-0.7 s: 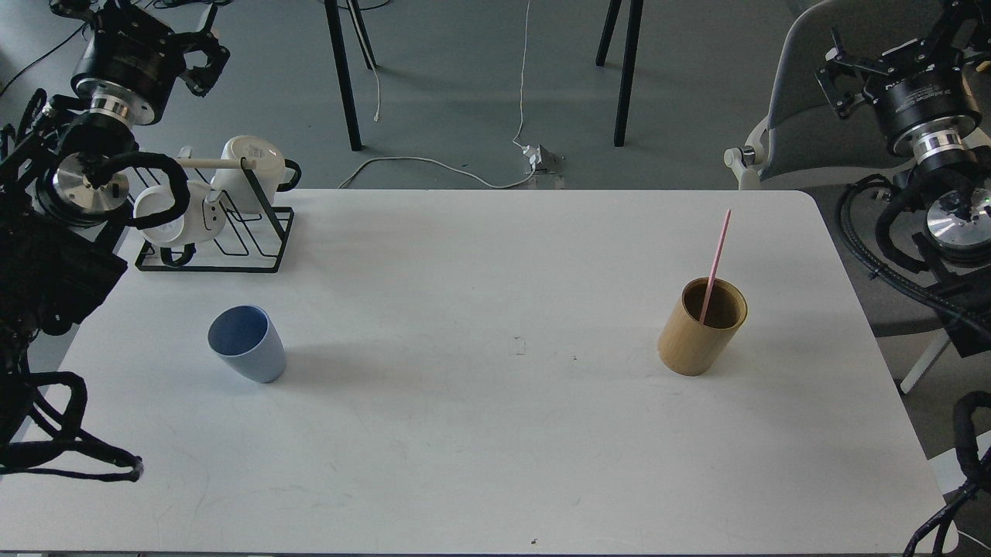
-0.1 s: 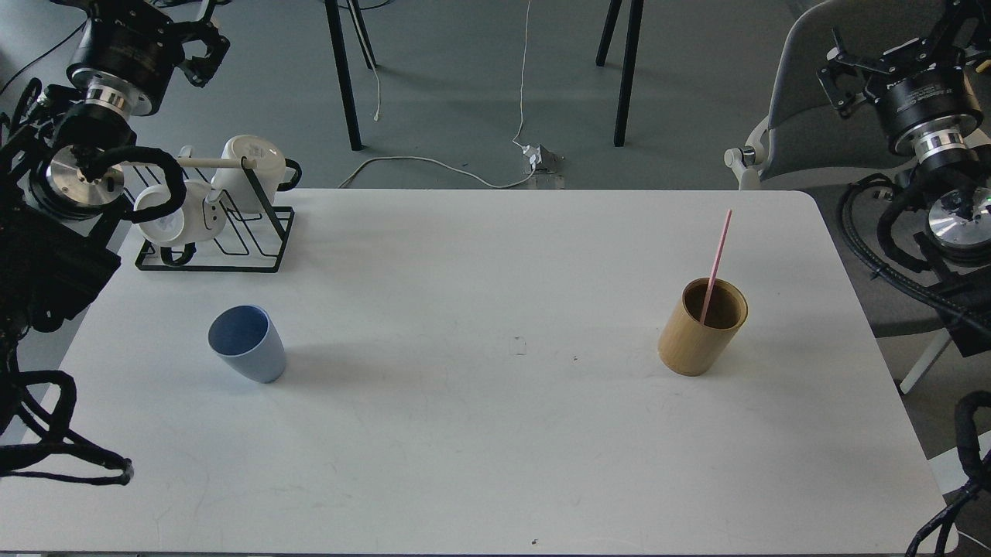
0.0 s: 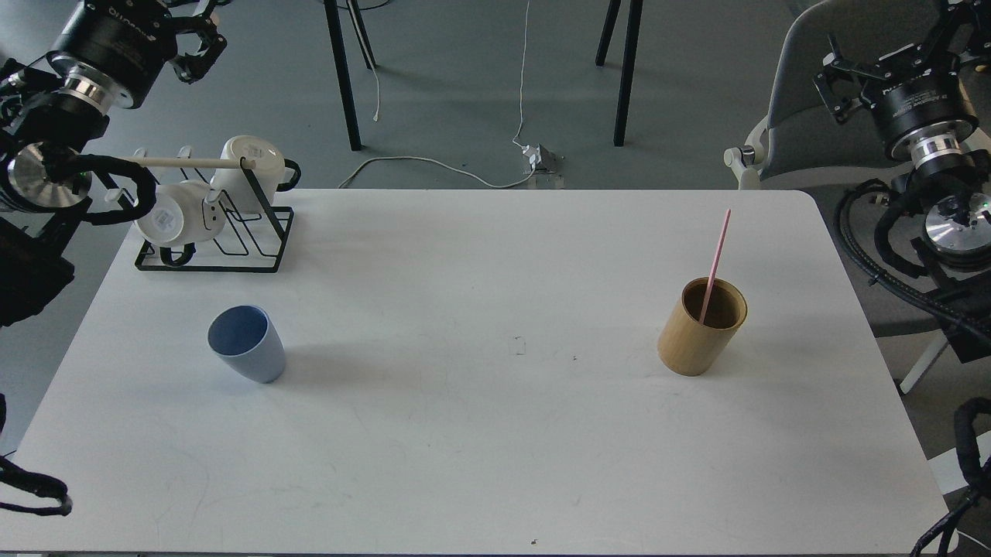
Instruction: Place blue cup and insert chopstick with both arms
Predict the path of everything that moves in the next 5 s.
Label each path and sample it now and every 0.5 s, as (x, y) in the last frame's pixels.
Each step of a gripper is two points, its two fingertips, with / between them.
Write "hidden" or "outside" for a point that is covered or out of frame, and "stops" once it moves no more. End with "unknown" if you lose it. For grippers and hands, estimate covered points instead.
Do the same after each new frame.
blue cup: (246, 344) (246, 344) (246, 344) (250, 344) (264, 340) (365, 296) (500, 284) (550, 358) (548, 371) stops
robot's left gripper: outside (231, 38)/(202, 78) (243, 289)/(193, 274) (237, 319)/(207, 307) (234, 323)/(232, 322) (295, 230)/(295, 230) (525, 287)/(525, 286) (533, 323)/(532, 321) (533, 335)/(530, 331) (533, 339)/(521, 320) (571, 186)/(522, 188)
robot's right gripper: outside/(836, 32) (945, 5)/(851, 47) outside/(855, 37) outside/(861, 37) (969, 1)/(871, 44) outside/(888, 39) outside/(947, 26) outside/(957, 37) outside/(960, 39) outside/(956, 53) outside/(939, 50)

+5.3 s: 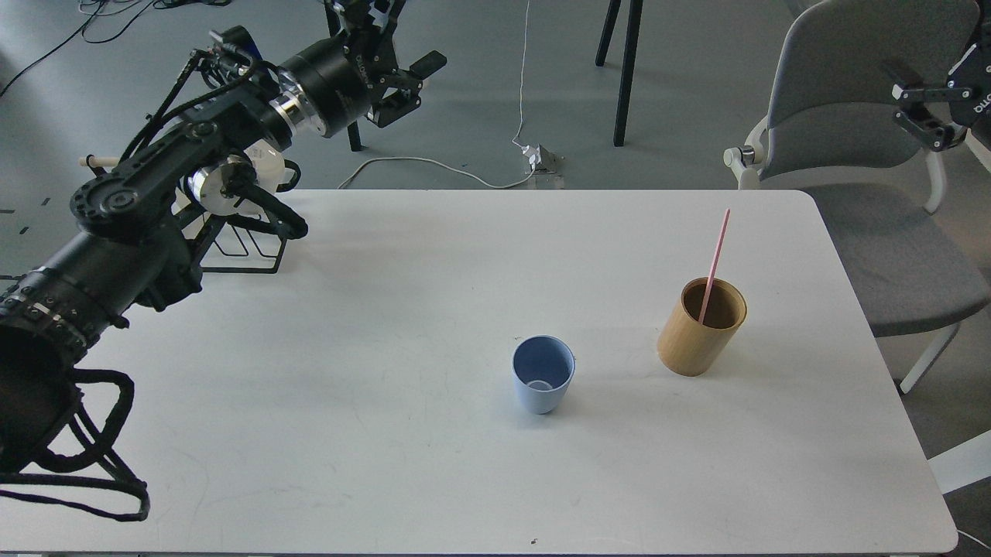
pink chopstick: (711, 285) (711, 285) (711, 285) (707, 281) (720, 238) (697, 184) (570, 263) (560, 293) (550, 323) stops
robot's left gripper: outside/(444, 68) outside/(291, 15) outside/(274, 47) (194, 2)/(269, 50) (190, 2)/(265, 50) outside/(246, 42) outside/(229, 33) outside/(222, 22) outside/(218, 14) outside/(210, 12) outside/(227, 25)
robot's right gripper: outside/(893, 51) (791, 109)/(818, 144) (708, 230)/(733, 234) (701, 250)/(707, 250) (717, 232)/(717, 232) (703, 88)/(704, 88) (559, 230)/(559, 230) (556, 247)/(557, 247) (543, 263)/(565, 259) (628, 52)/(657, 86) outside/(806, 26)

